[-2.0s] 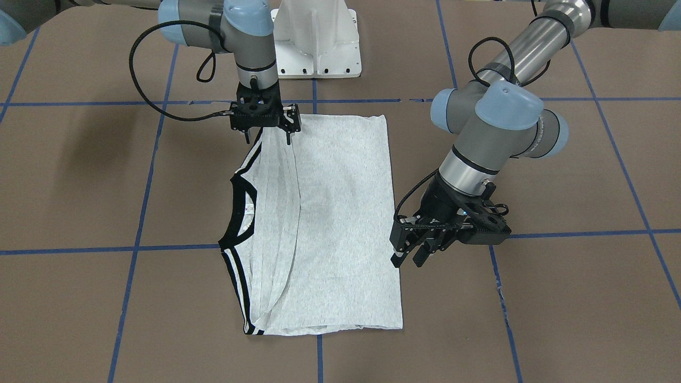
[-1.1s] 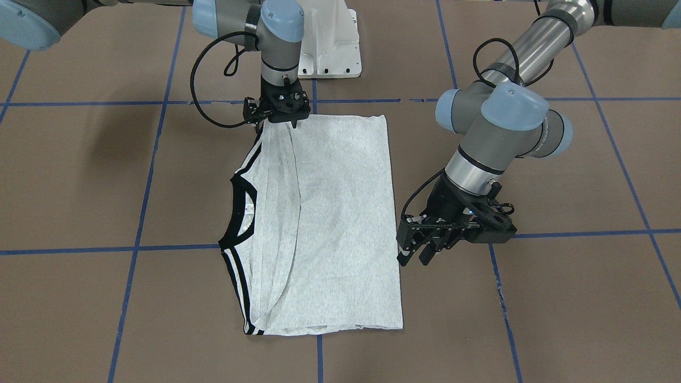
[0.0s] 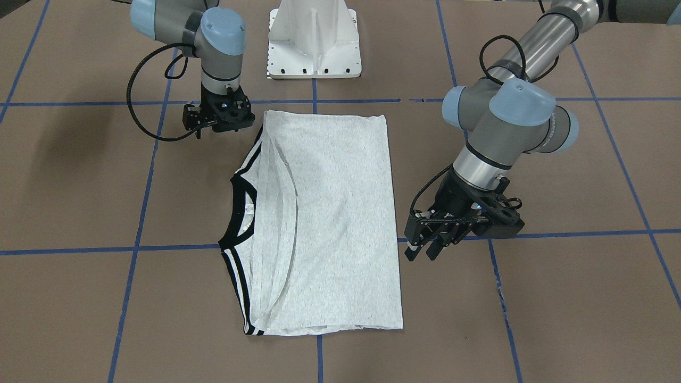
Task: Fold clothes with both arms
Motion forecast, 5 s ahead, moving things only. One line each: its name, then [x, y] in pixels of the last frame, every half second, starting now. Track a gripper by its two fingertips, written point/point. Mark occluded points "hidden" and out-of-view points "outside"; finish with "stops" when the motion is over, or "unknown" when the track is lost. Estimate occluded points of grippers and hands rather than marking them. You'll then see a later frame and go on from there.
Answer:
robot's left gripper: [429, 258]/[409, 259] [433, 252]/[413, 253] [435, 250]/[416, 250] [435, 249]/[416, 249] [434, 247]/[414, 247] [432, 245]/[412, 244] [434, 242]/[414, 242] [434, 242]/[414, 241] stops
robot's right gripper: [236, 131]/[202, 137] [259, 140]/[224, 147] [291, 158]/[257, 165] [283, 166]/[248, 173] [239, 168]/[203, 175] [261, 169]/[223, 176] [289, 181]/[252, 187] [288, 190]/[251, 195] [242, 188]/[204, 194] [248, 182]/[210, 186] [281, 165]/[246, 156]

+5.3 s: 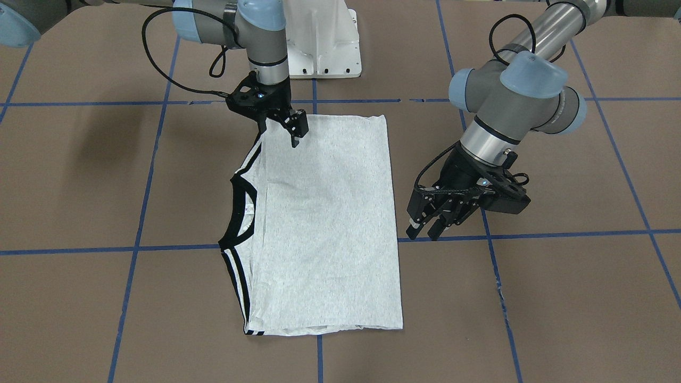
grey shirt with black trim: [317, 227] [317, 227] [317, 227] [317, 227] [317, 227] [317, 227] [317, 227] [314, 220] [312, 214] stops
robot's left gripper: [430, 239]/[410, 237] [430, 238]/[410, 237] [429, 237]/[409, 235] [428, 234]/[408, 232] [428, 230]/[407, 228] [428, 229]/[407, 227] [428, 229]/[407, 227] [421, 199]/[402, 198] [396, 133]/[380, 135] [385, 110]/[370, 115] [375, 110]/[359, 115]
robot's right gripper: [294, 147]/[264, 135] [297, 130]/[271, 115] [291, 130]/[266, 115] [288, 132]/[264, 116] [294, 134]/[269, 120] [291, 134]/[276, 125] [284, 128]/[282, 127] [276, 119]/[273, 118] [274, 113]/[271, 112] stops

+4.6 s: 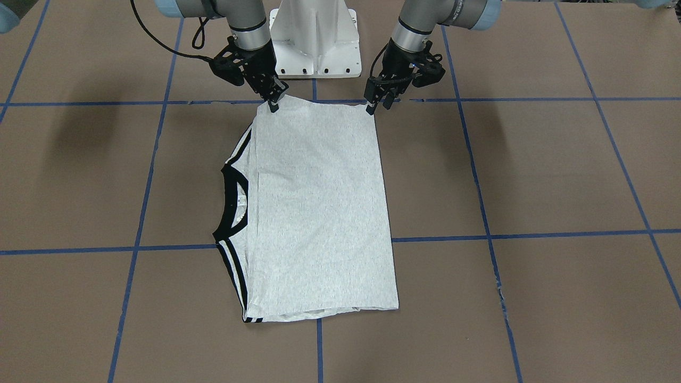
grey shirt with black trim: [311, 213] [311, 213] [311, 213] [310, 212] [310, 211] [310, 202] [310, 191] [311, 179] [311, 181] [312, 191] [313, 202]
robot's left gripper: [383, 110]/[368, 115] [375, 110]/[359, 115] [376, 110]/[360, 116] [373, 108]/[359, 113] [365, 107]/[362, 108] [359, 94]/[358, 95] [349, 49]/[348, 50] [349, 55]/[348, 55] [369, 109]/[369, 109] [381, 153]/[380, 153] [384, 182]/[384, 182]
robot's right gripper: [275, 112]/[272, 110] [275, 111]/[272, 110] [275, 111]/[272, 110] [275, 110]/[273, 109] [276, 110]/[273, 108] [274, 106]/[271, 104] [275, 77]/[272, 76] [267, 87]/[264, 86] [268, 144]/[266, 143] [272, 177]/[270, 175] [279, 194]/[277, 192]

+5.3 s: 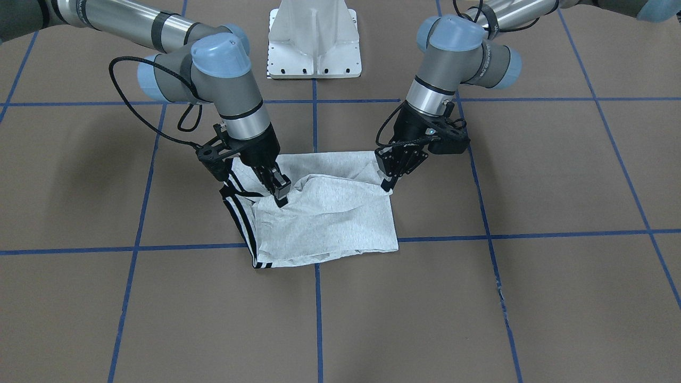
robot's left gripper: [386, 192]/[386, 192] [406, 232]/[397, 234] [445, 256]/[425, 257] [528, 249]/[504, 243] [673, 233]/[642, 224] outside outside outside outside outside outside
robot's right gripper: [282, 206]/[280, 204] [268, 250]/[250, 235] [196, 295]/[165, 277] [68, 292]/[24, 288] outside outside outside outside outside outside outside

